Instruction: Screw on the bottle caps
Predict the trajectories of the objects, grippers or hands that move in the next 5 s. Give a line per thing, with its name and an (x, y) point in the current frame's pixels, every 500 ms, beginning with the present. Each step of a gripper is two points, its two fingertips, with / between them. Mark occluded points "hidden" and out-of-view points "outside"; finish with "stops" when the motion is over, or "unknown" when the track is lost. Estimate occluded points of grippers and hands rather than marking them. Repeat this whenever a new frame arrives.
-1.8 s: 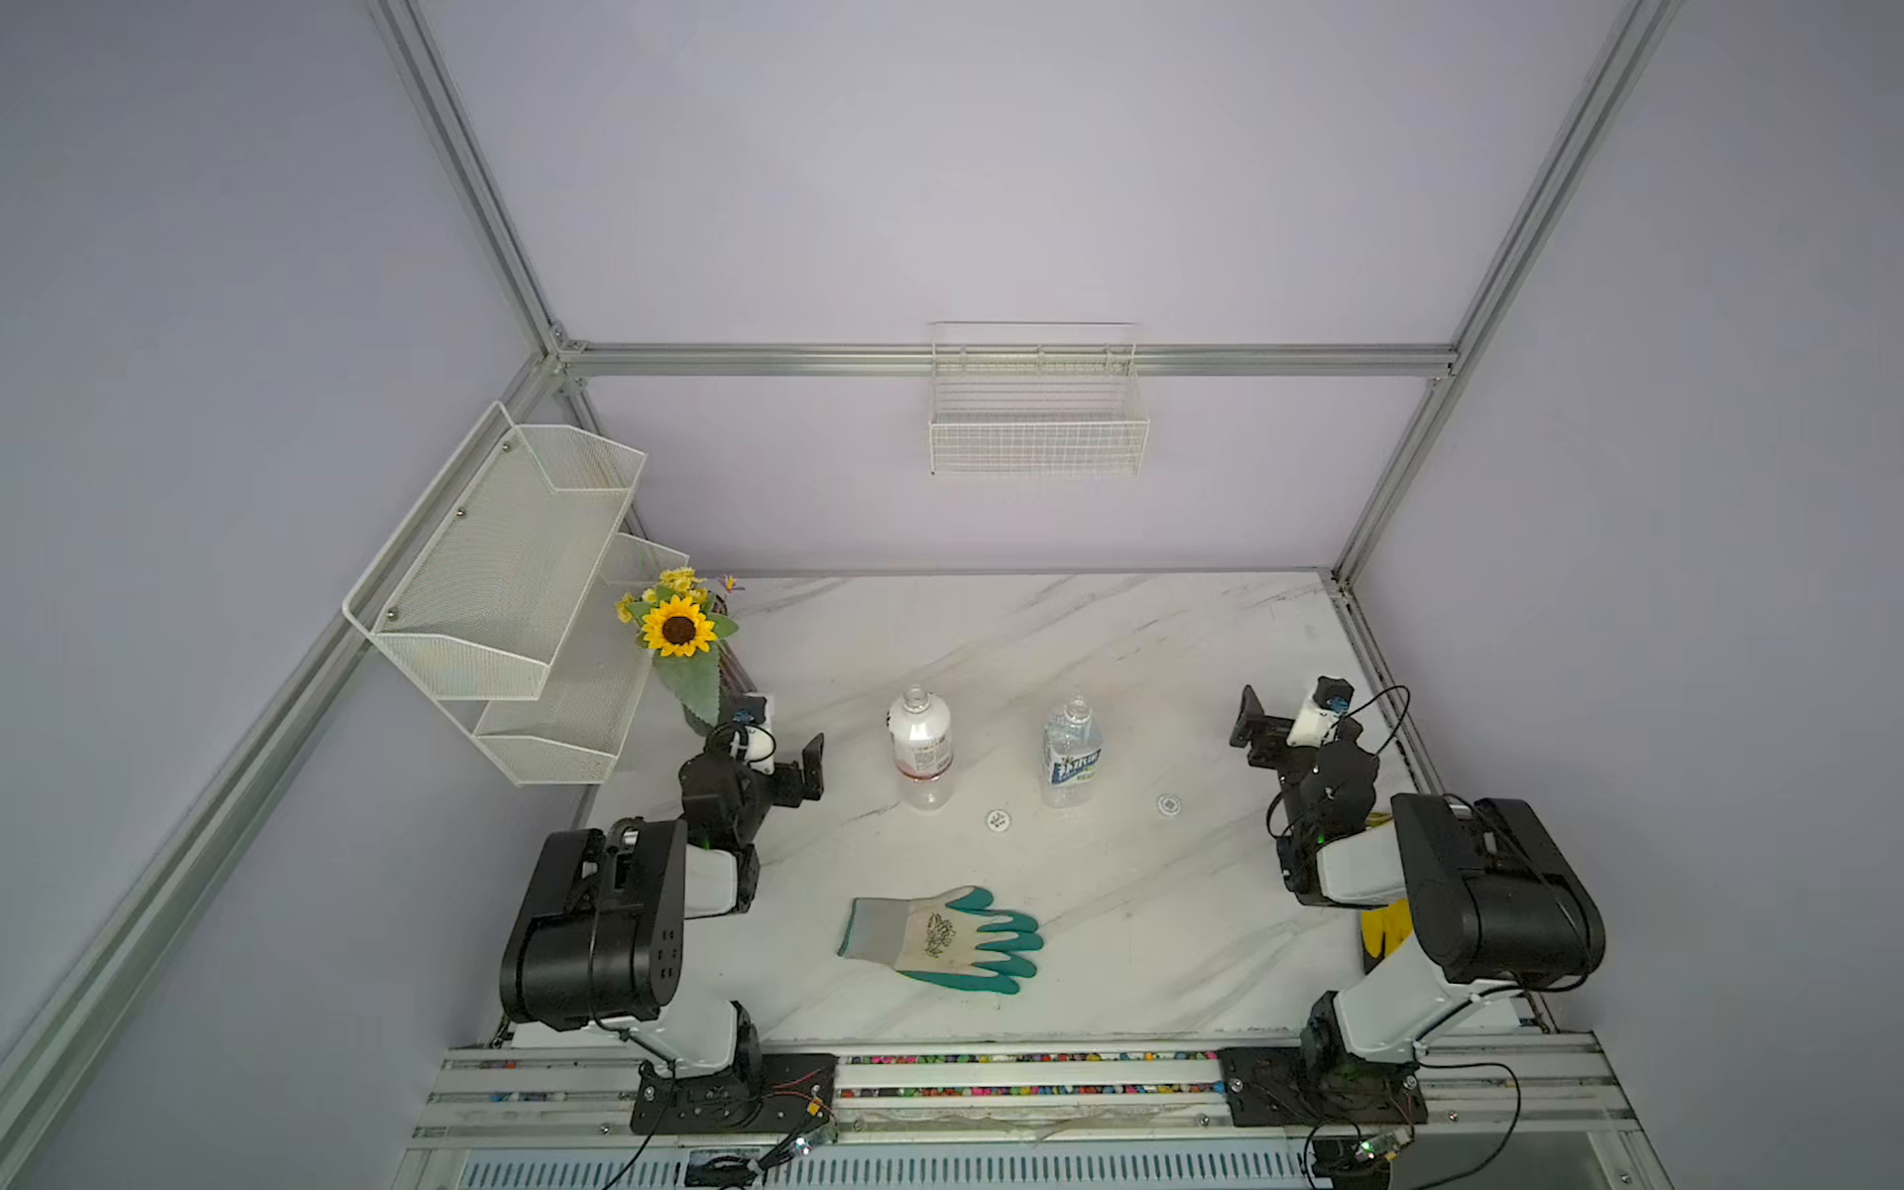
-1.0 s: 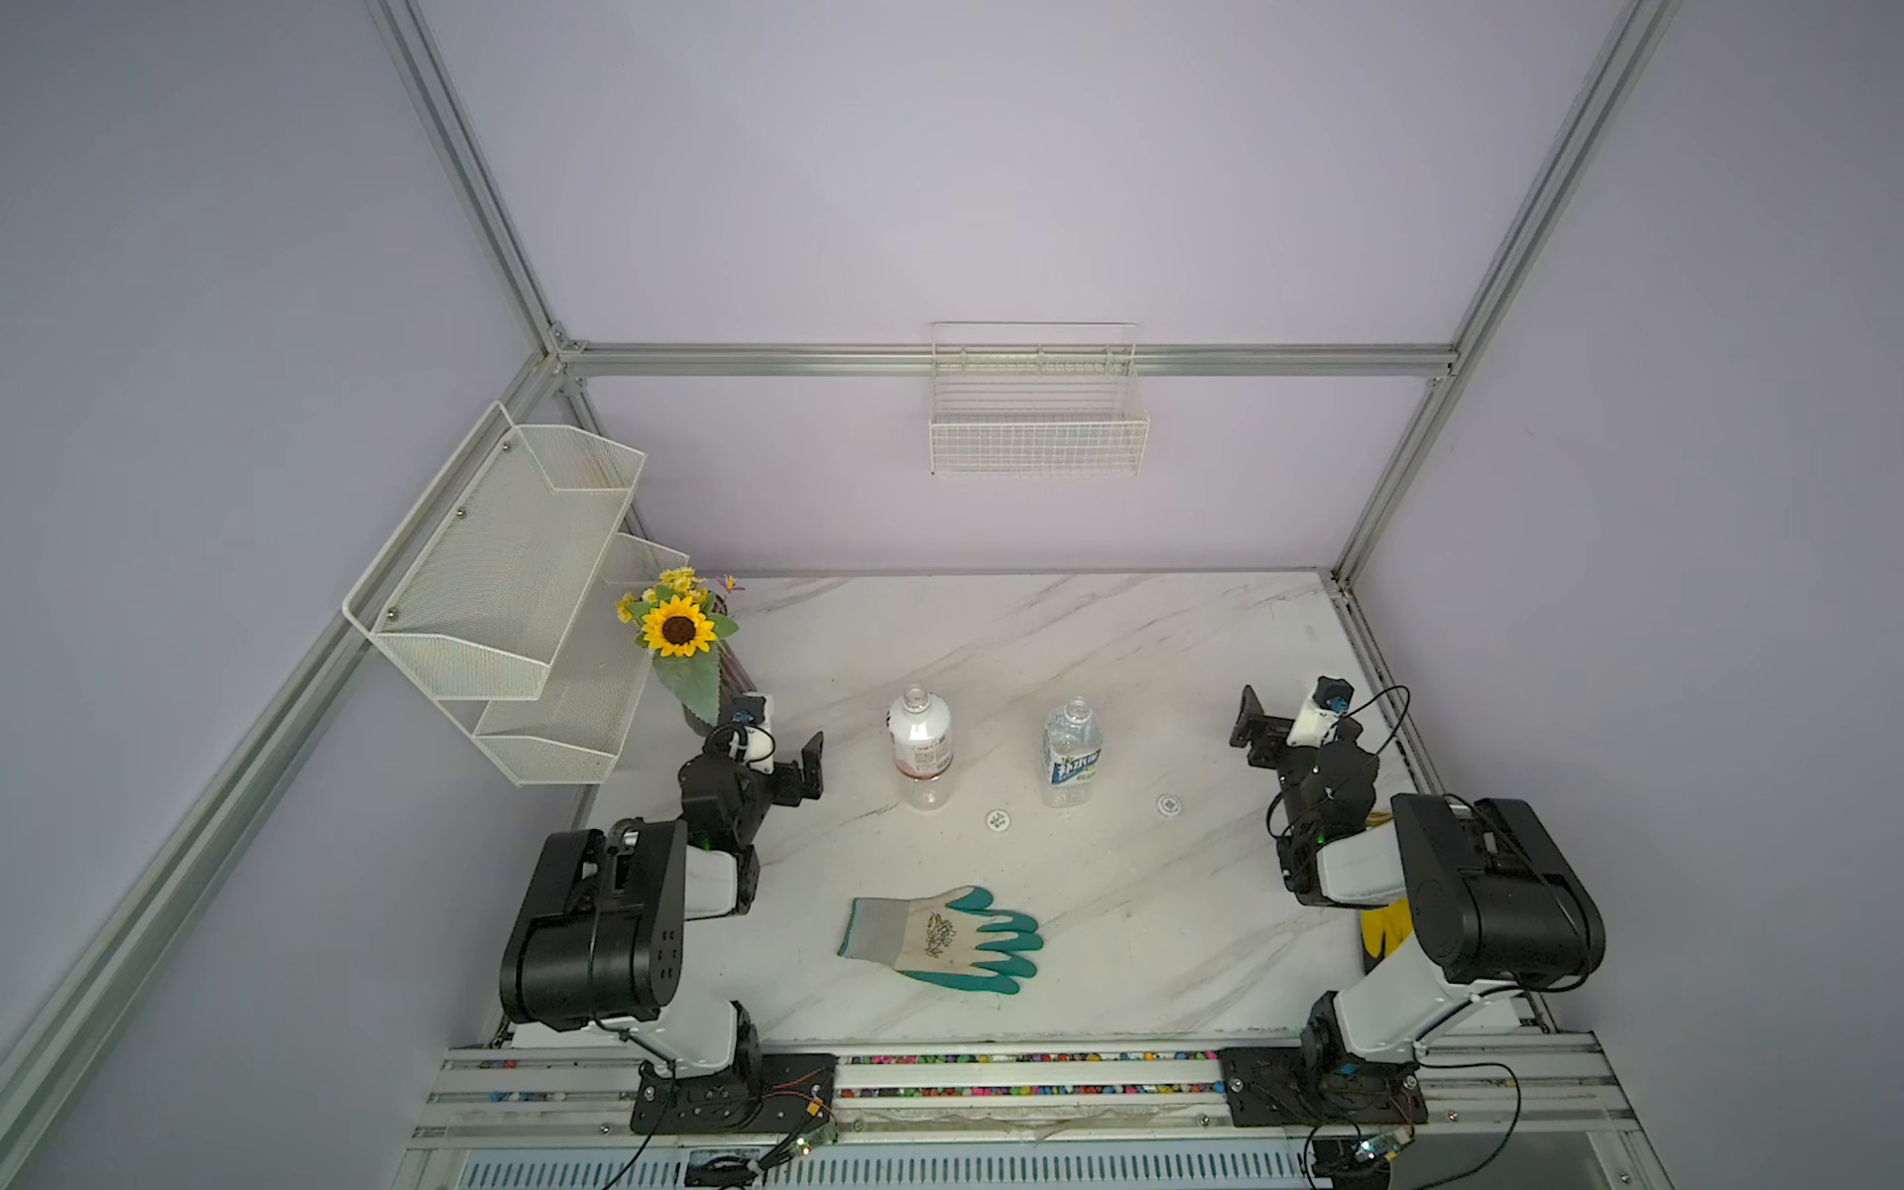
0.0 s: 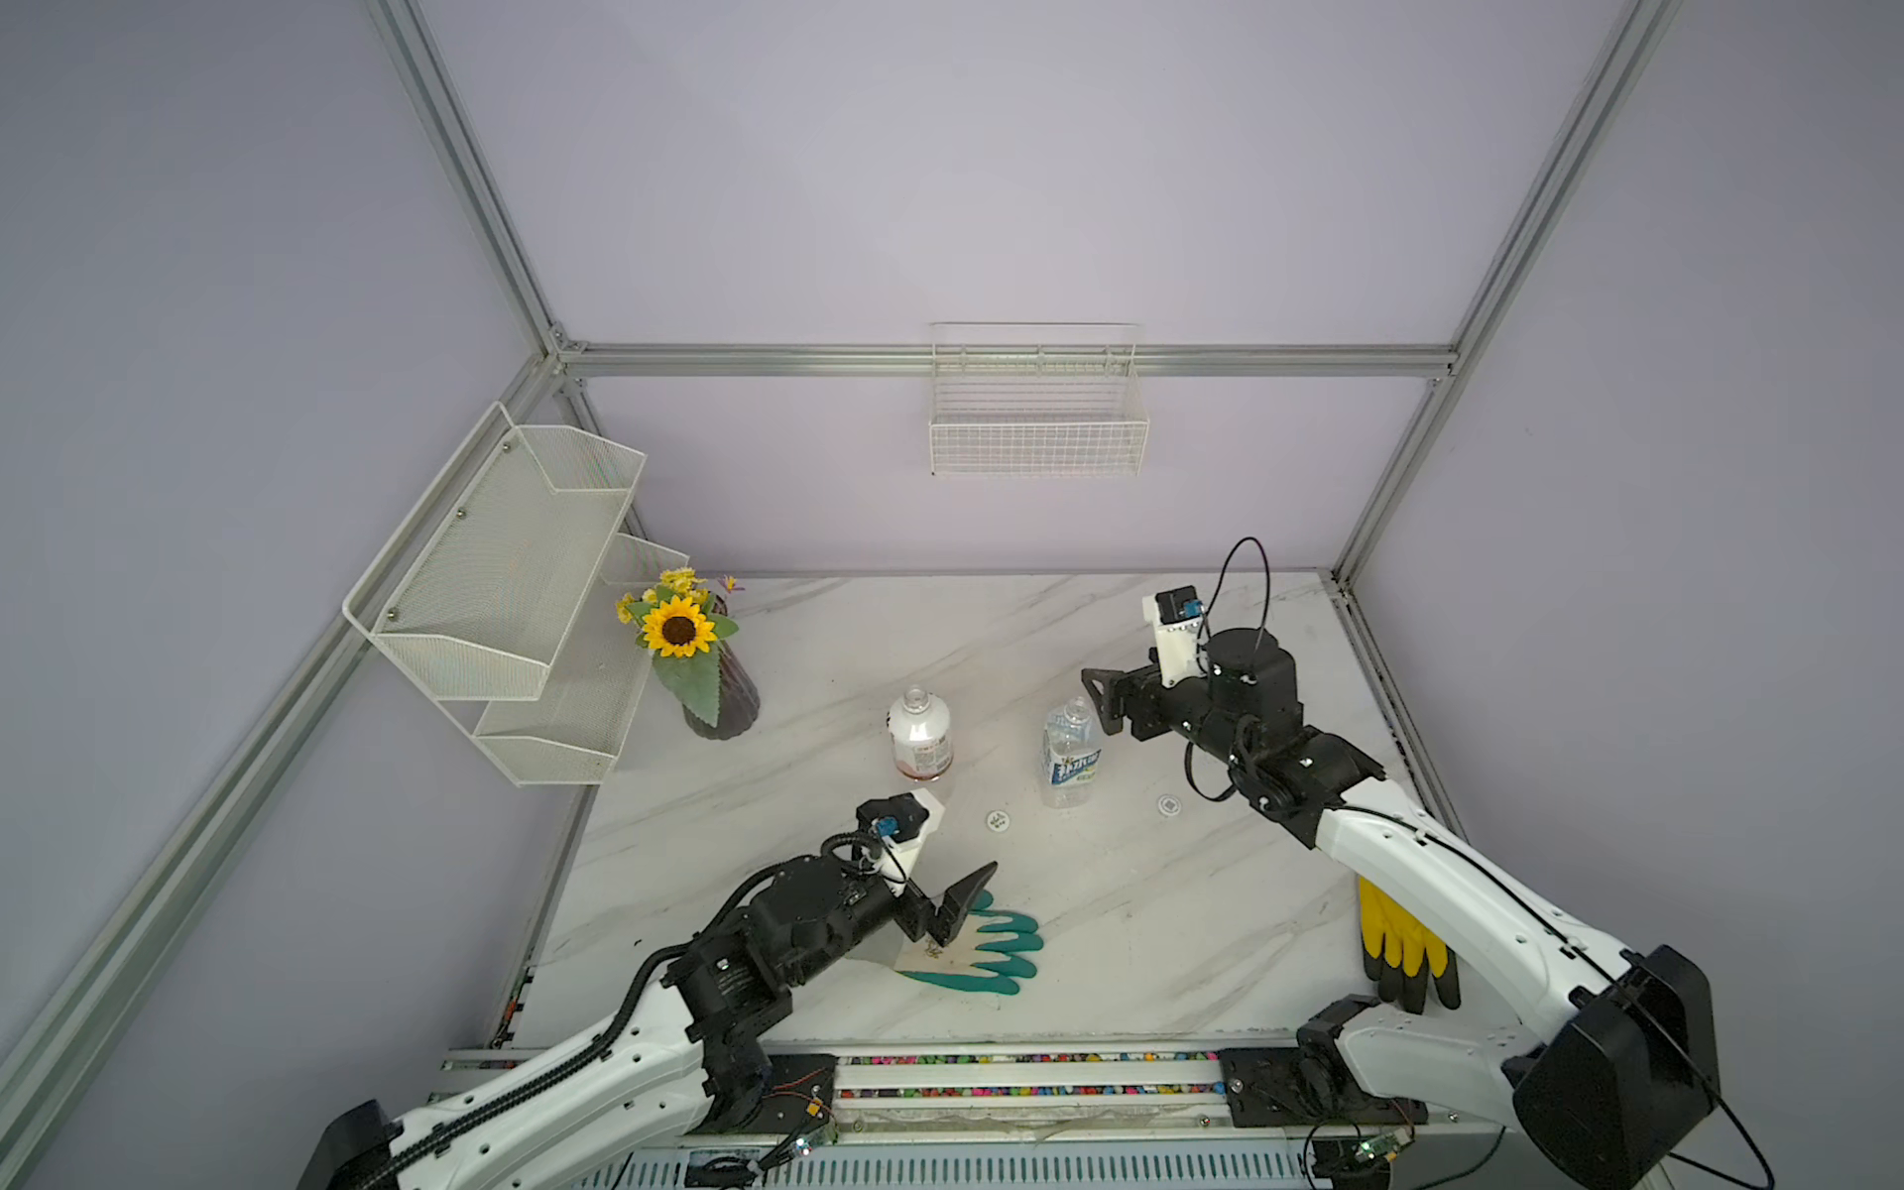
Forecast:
clear bottle with blue label: (1071, 753) (1071, 753) (1071, 753) (1075, 773) (1074, 784) (1071, 792) (1076, 796) stops
robot's left gripper: (932, 800)/(993, 863) (973, 805)/(1031, 861) (986, 795)/(1043, 846) (1016, 769)/(1067, 828) (1041, 758)/(1086, 823) (1057, 751)/(1092, 808) (1065, 759)/(1091, 806) stops
robot's right gripper: (1088, 671)/(1152, 652) (1057, 691)/(1100, 674) (1058, 702)/(1079, 694) (1063, 725)/(1082, 716) (1063, 747)/(1082, 737) (1062, 749)/(1081, 738) (1061, 751)/(1079, 741) (1060, 727)/(1101, 707) (1152, 723)/(1202, 726) (1155, 799)/(1197, 804) (1156, 808)/(1190, 810)

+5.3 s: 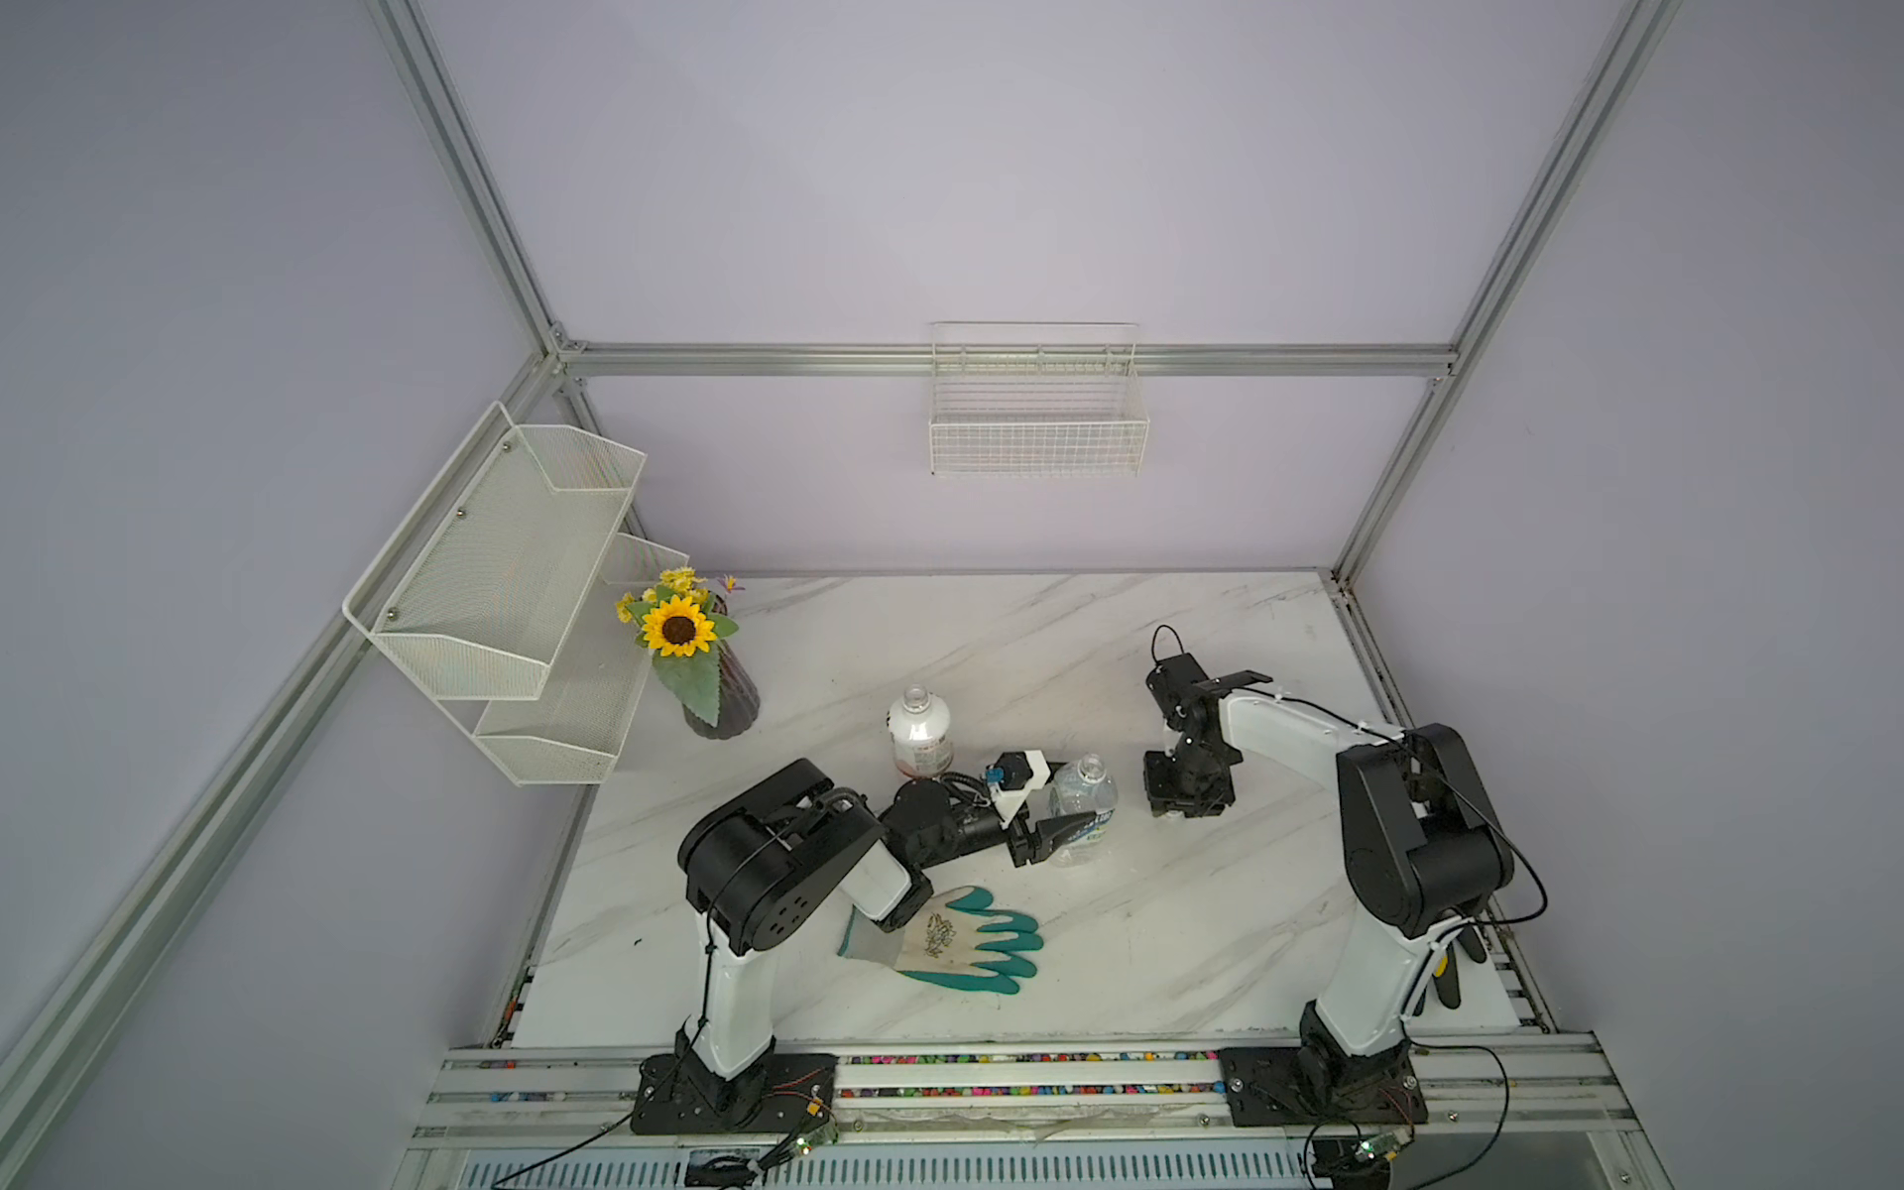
robot's right gripper: (1157, 811)/(1188, 813) (1159, 809)/(1187, 811) (1161, 806)/(1184, 808) (1156, 752)/(1180, 753) (1114, 746)/(1138, 744) (1102, 772)/(1126, 768) (1096, 775)/(1120, 770) (1096, 780)/(1120, 775) (1093, 777)/(1118, 771) (1082, 782)/(1125, 771) (1092, 768)/(1146, 756)

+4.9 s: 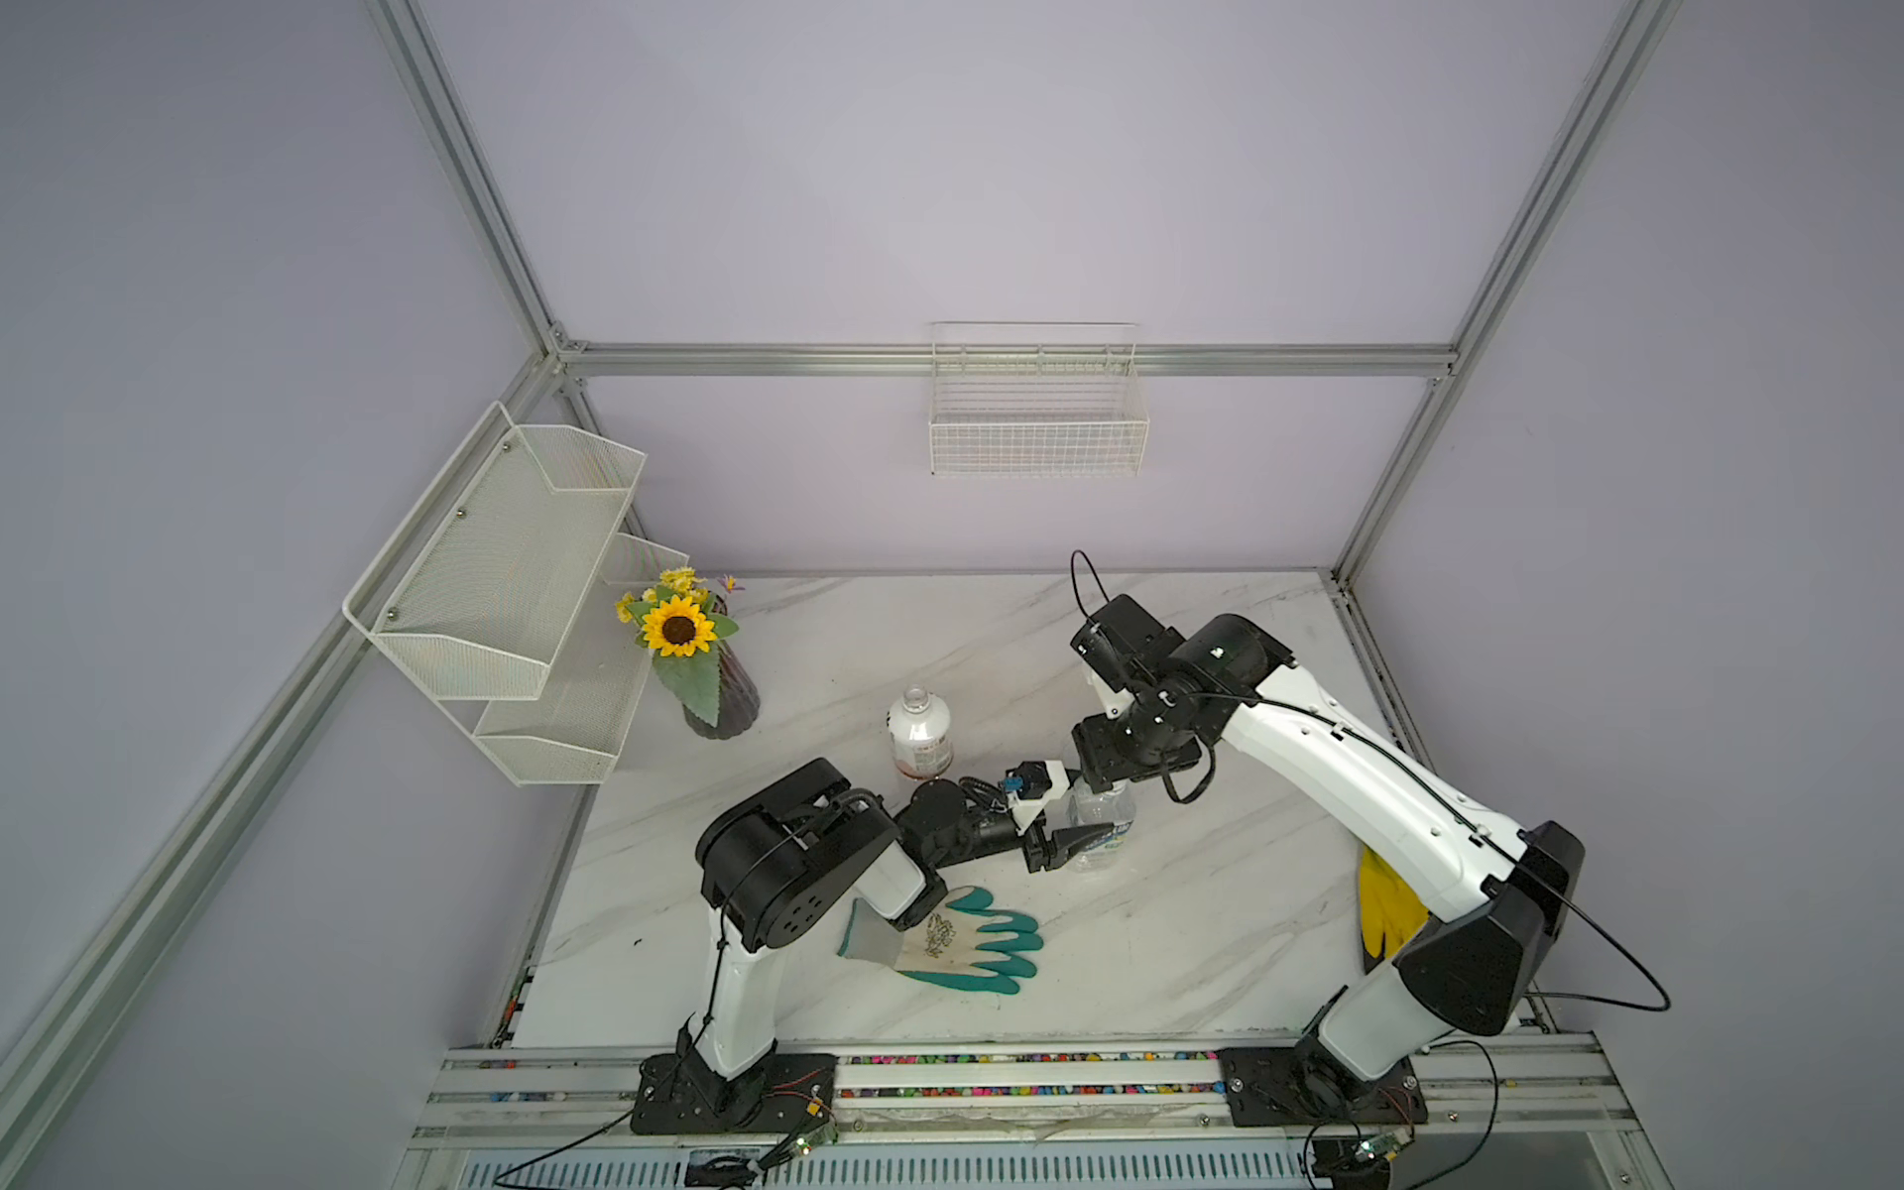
robot's right gripper: (1086, 774)/(1140, 761) (1109, 756)/(1162, 746) (1127, 773)/(1180, 764) (1128, 734)/(1184, 726) (1119, 731)/(1167, 710) (1101, 753)/(1123, 743) (1095, 760)/(1107, 754) (1105, 769)/(1116, 765) (1105, 792)/(1122, 785) (1095, 747)/(1114, 739) (1092, 760)/(1104, 755)

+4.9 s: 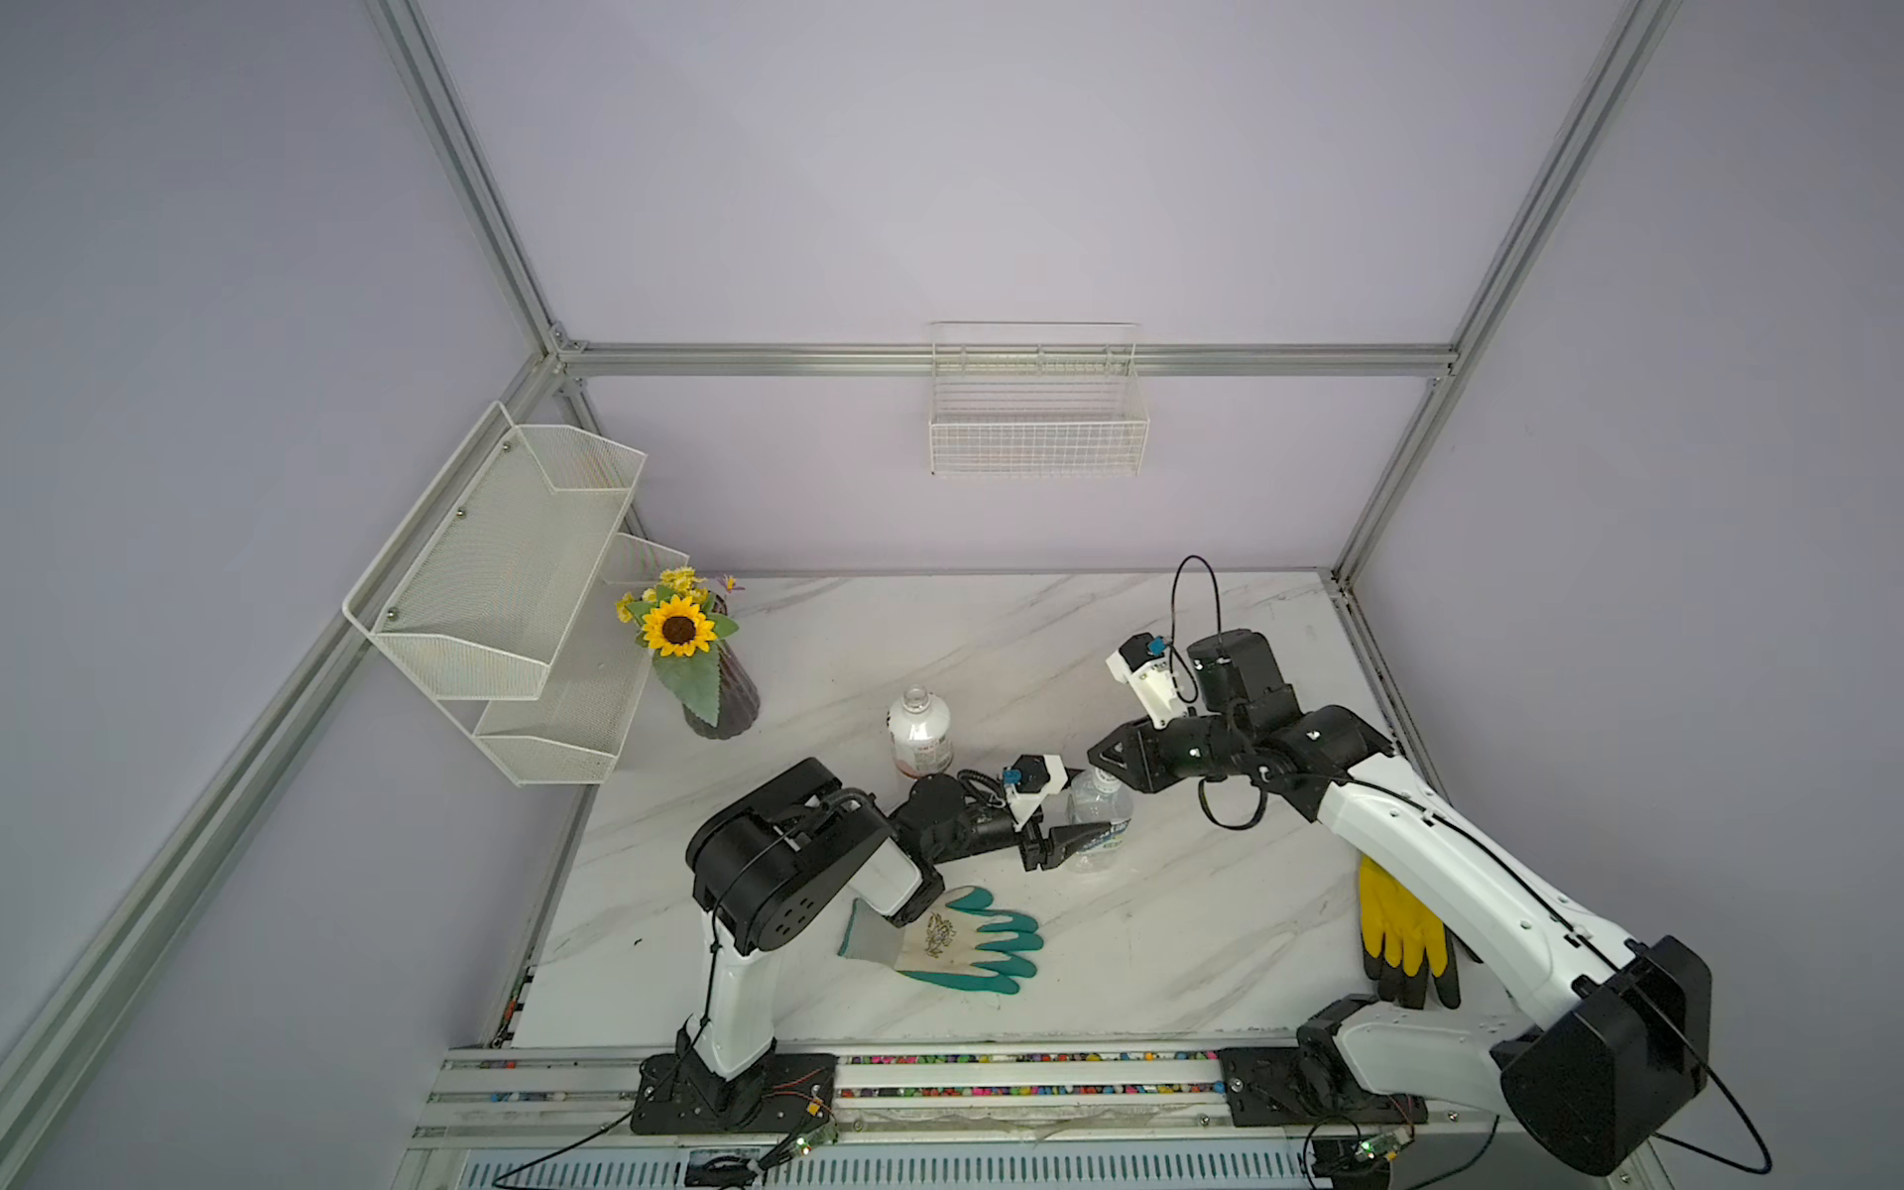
robot's right gripper: (1088, 757)/(1101, 752) (1099, 780)/(1110, 774) (1117, 747)/(1140, 736) (1091, 761)/(1106, 753) (1101, 772)/(1114, 766) (1108, 802)/(1121, 796) (1100, 741)/(1119, 733) (1090, 758)/(1105, 751) (1106, 766)/(1121, 758) (1113, 817)/(1128, 810) (1123, 761)/(1153, 729)

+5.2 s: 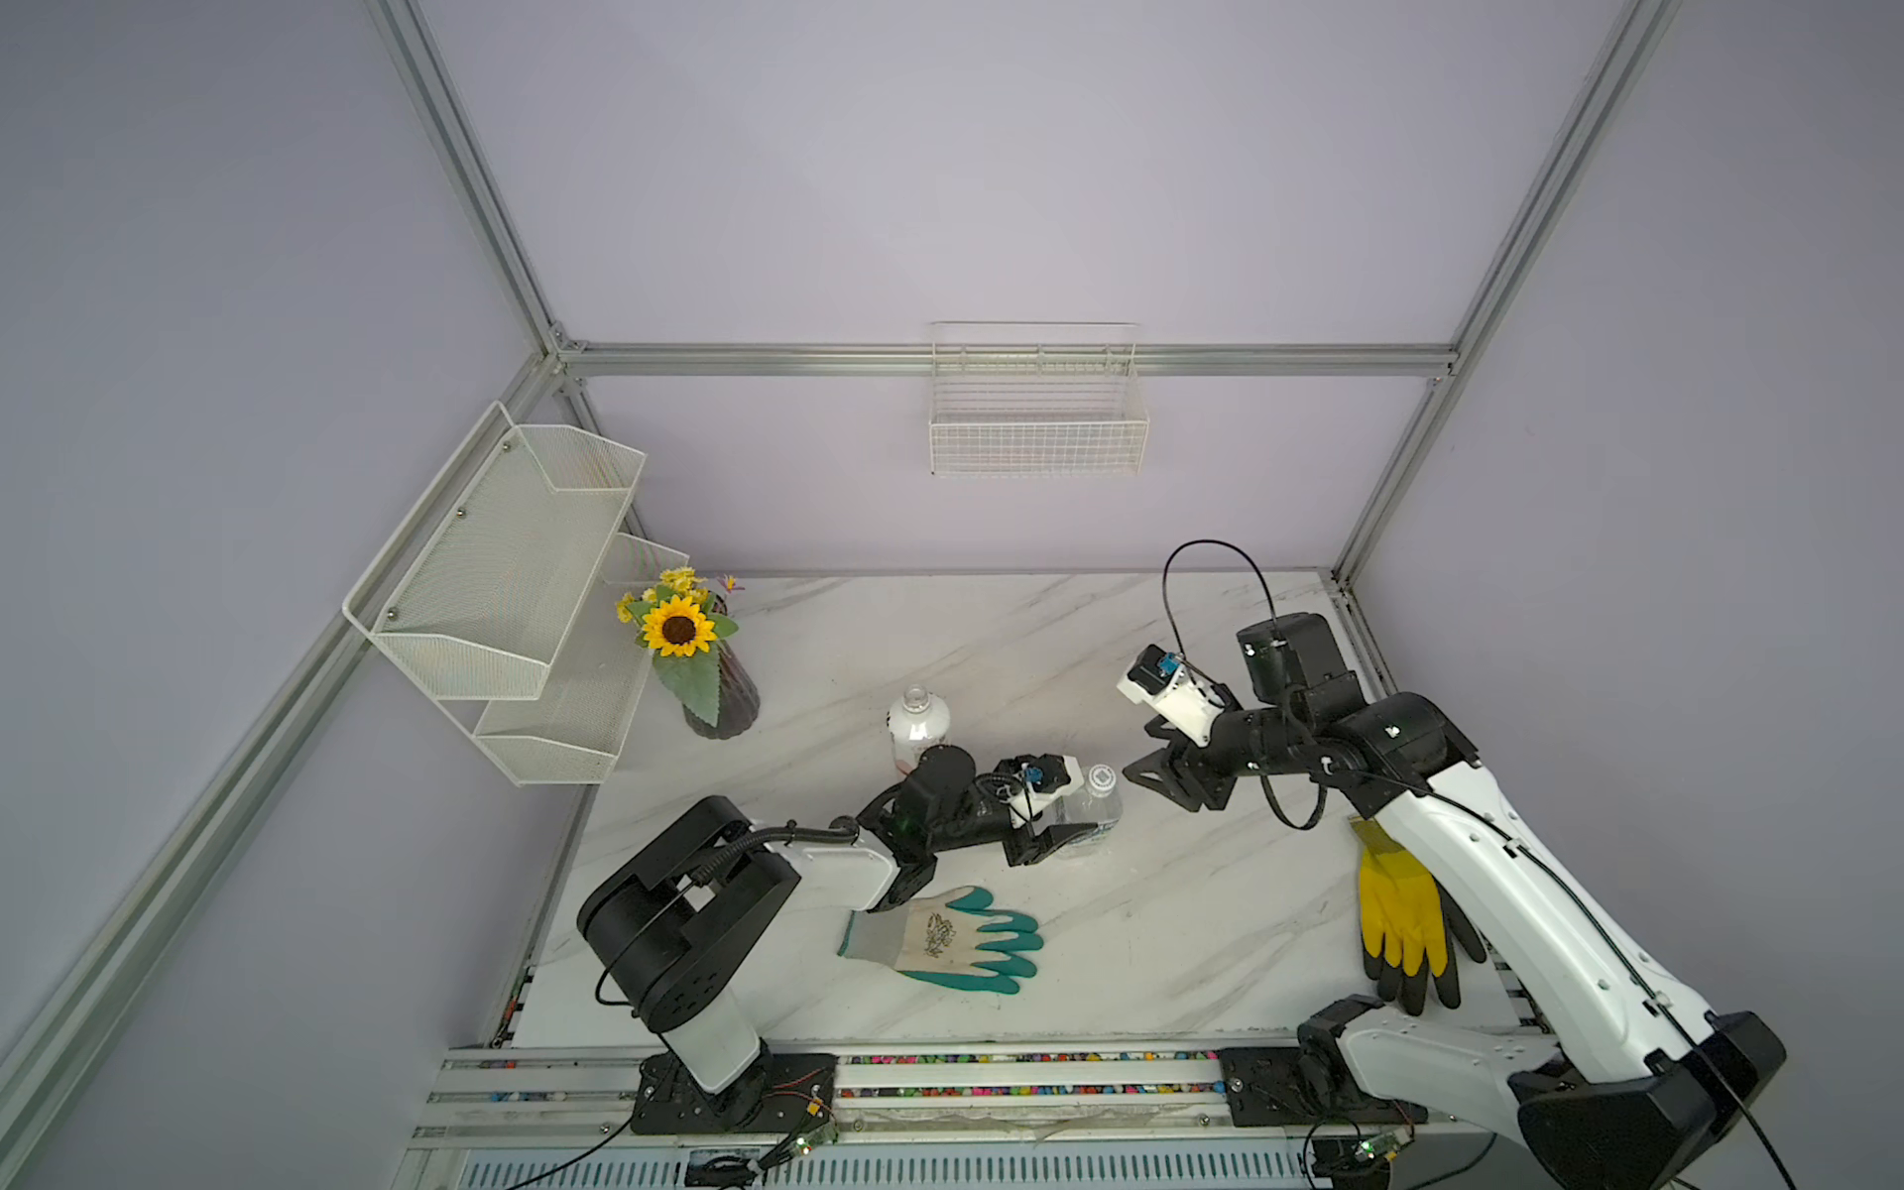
small white bottle cap: (1101, 776) (1098, 782) (1098, 782) (1098, 783) (1102, 784) (1124, 777) (1145, 771) (1138, 784) (1131, 797) (1131, 797) hidden
robot's left gripper: (1076, 776)/(1093, 824) (1077, 784)/(1091, 834) (1077, 785)/(1091, 834) (1077, 785)/(1091, 834) (1078, 787)/(1091, 836) (1091, 772)/(1116, 820) (1106, 770)/(1134, 814) (1079, 761)/(1098, 807) (1089, 783)/(1103, 832) stops
robot's right gripper: (1126, 774)/(1147, 733) (1100, 795)/(1104, 752) (1095, 800)/(1095, 767) (1094, 808)/(1094, 769) (1093, 804)/(1093, 778) (1117, 773)/(1136, 761) (1140, 765)/(1168, 772) (1168, 768)/(1201, 724) (1144, 796)/(1144, 745) (1140, 813)/(1134, 771) (1135, 817)/(1130, 788)

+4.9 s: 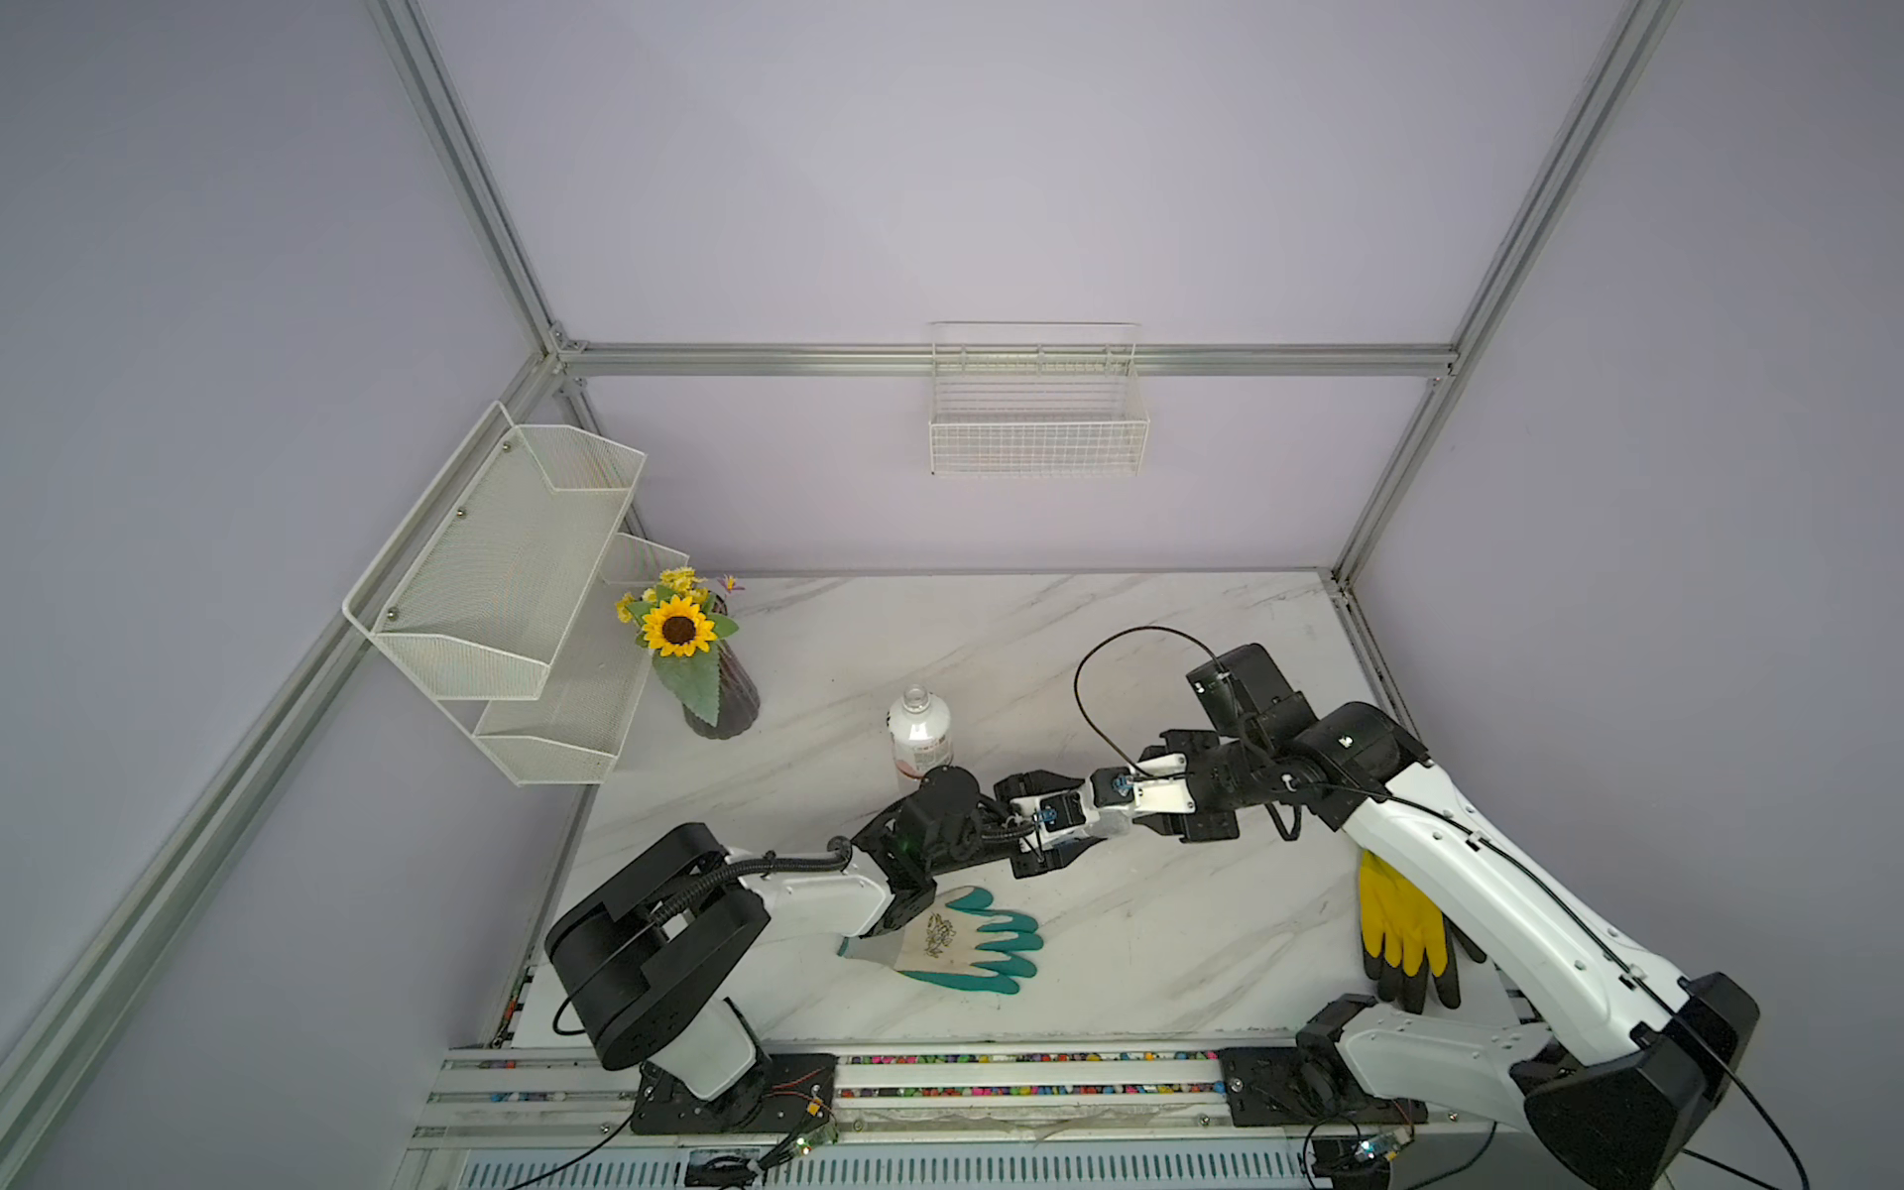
clear bottle with blue label: (1092, 812) (1091, 807) (1086, 787) (1088, 797) (1089, 809) (1089, 812) (1089, 815) (1083, 809) (1071, 789) (1071, 778) (1066, 769)
small white bottle cap: hidden (1134, 790) (1136, 765) (1132, 780) hidden hidden hidden (1125, 791) (1114, 764) (1114, 746) (1105, 731)
robot's left gripper: (1089, 784)/(1103, 834) (1086, 778)/(1102, 827) (1096, 759)/(1121, 804) (1081, 766)/(1099, 813) (1088, 784)/(1101, 833) (1088, 788)/(1101, 837) (1090, 791)/(1101, 841) (1082, 784)/(1096, 832) (1074, 760)/(1098, 805) (1070, 748)/(1098, 790) (1063, 744)/(1091, 786)
robot's right gripper: (1136, 821)/(1130, 784) (1121, 803)/(1126, 779) (1133, 758)/(1156, 768) (1151, 768)/(1173, 720) (1152, 806)/(1147, 758) (1143, 814)/(1135, 776) (1140, 823)/(1133, 796) (1117, 807)/(1123, 783) (1109, 759)/(1129, 761) (1101, 735)/(1129, 740) (1111, 740)/(1150, 706)

